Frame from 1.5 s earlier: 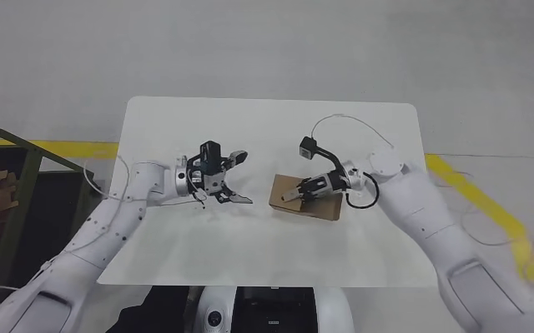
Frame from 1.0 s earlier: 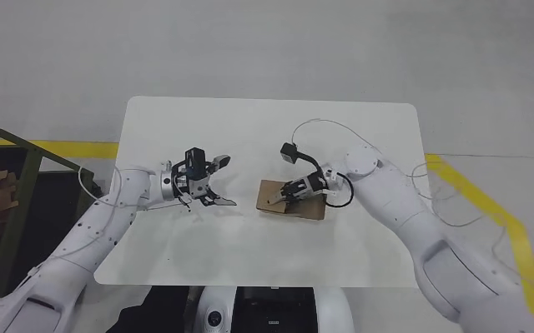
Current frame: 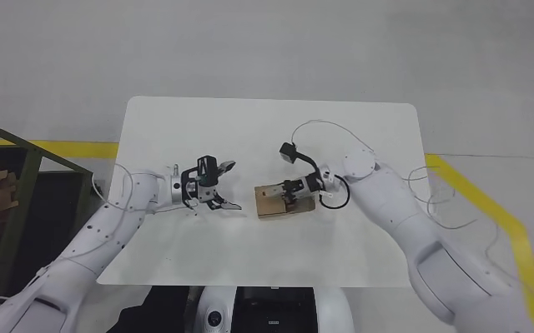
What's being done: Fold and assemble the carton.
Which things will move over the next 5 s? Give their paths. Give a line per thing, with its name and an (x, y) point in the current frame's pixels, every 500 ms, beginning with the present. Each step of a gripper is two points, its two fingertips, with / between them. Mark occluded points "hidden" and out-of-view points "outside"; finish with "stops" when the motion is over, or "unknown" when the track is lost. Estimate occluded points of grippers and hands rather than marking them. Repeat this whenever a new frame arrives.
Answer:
robot's left gripper: (235, 162)/(240, 211) (244, 171)/(250, 219) (254, 176)/(258, 226) (258, 178)/(265, 226) (260, 170)/(268, 216) stops
robot's right gripper: (265, 193)/(275, 202) (292, 189)/(294, 195) (304, 201)/(302, 201) (304, 201)/(302, 201) (304, 201)/(302, 201) (304, 201)/(302, 201) (297, 201)/(297, 201) (294, 204)/(294, 204) (301, 208)/(301, 208) (292, 204)/(293, 205) (280, 201)/(280, 201)

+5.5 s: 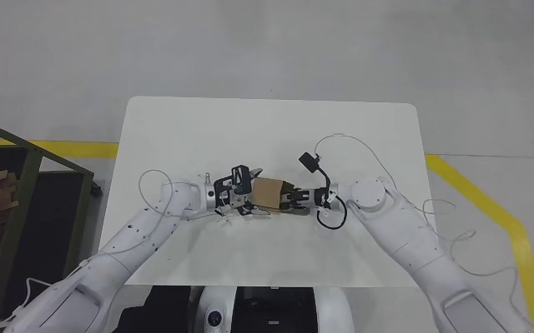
robot's right gripper: (275, 199)/(276, 199) (290, 191)/(291, 191) (291, 186)/(291, 186) (277, 195)/(277, 195) (271, 195)/(271, 195) (286, 189)/(286, 189) (283, 206)/(284, 206) (277, 198)/(277, 198) (270, 196)/(270, 196) (267, 195)/(267, 195) (277, 189)/(277, 189)

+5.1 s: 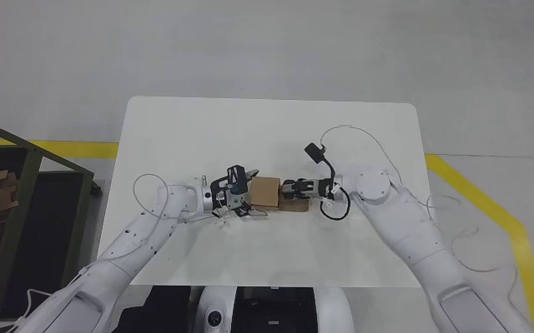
brown cardboard carton: (277, 195) (277, 195) (277, 195) (277, 195) (274, 195) (269, 195) (265, 194) stops
robot's right gripper: (280, 189)/(280, 189) (306, 197)/(313, 198) (303, 199)/(316, 200) (297, 199)/(309, 201) (290, 199)/(300, 203) (284, 200)/(291, 203) (277, 196)/(282, 199) (276, 196)/(280, 199) stops

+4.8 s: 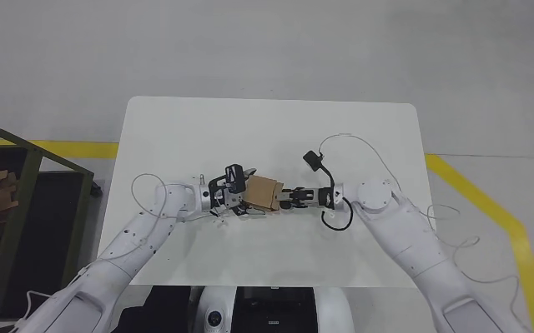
brown cardboard carton: (262, 194) (261, 193) (262, 194) (262, 194) (261, 194) (260, 193) (262, 193) (262, 193) (262, 193) (262, 193) (267, 184)
robot's left gripper: (255, 170)/(264, 215) (256, 169)/(264, 215) (256, 170)/(264, 215) (255, 169)/(264, 214) (256, 169)/(264, 214) (255, 169)/(264, 214) (242, 175)/(248, 221) (196, 148)/(214, 193) (168, 117)/(196, 163) stops
robot's right gripper: (275, 197)/(278, 198) (271, 196)/(274, 197) (274, 197)/(280, 199) (278, 201)/(278, 201) (273, 199)/(273, 199) (275, 195)/(276, 195) (278, 194)/(287, 196) (267, 207)/(287, 202) (257, 215)/(282, 206) (239, 241)/(265, 226) (244, 210)/(271, 205)

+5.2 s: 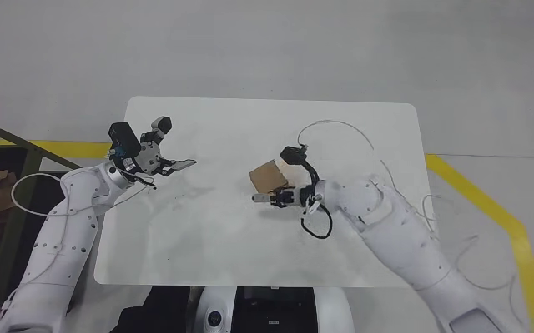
brown cardboard carton: (269, 180) (269, 180) (269, 180) (267, 179) (266, 179) (264, 178) (269, 166) (290, 143) (297, 131) (295, 137) (294, 146)
robot's right gripper: (253, 198)/(281, 195) (262, 207)/(301, 185) (257, 205)/(294, 180) (254, 202)/(291, 178) (256, 198)/(285, 180) (255, 197)/(281, 180) (262, 191)/(288, 170) (284, 174)/(314, 142) (297, 177)/(325, 130) (299, 180)/(325, 131) (289, 186)/(315, 146)

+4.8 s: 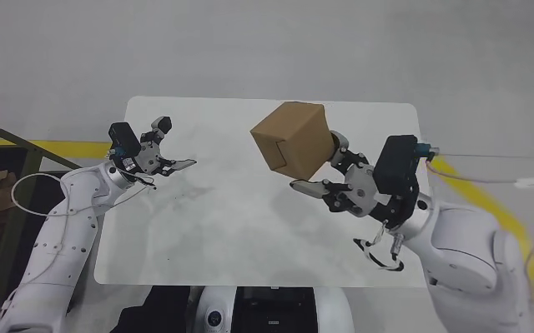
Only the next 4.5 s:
brown cardboard carton: (294, 140) (294, 155) (286, 173) (283, 181) (282, 184) stops
robot's right gripper: (292, 183)/(318, 139) (290, 189)/(316, 157) (281, 197)/(305, 175) (274, 202)/(301, 183) (272, 202)/(299, 184) (272, 203)/(299, 186) (265, 196)/(306, 169) (311, 160)/(355, 146) (354, 140)/(397, 133) (363, 132)/(406, 126)

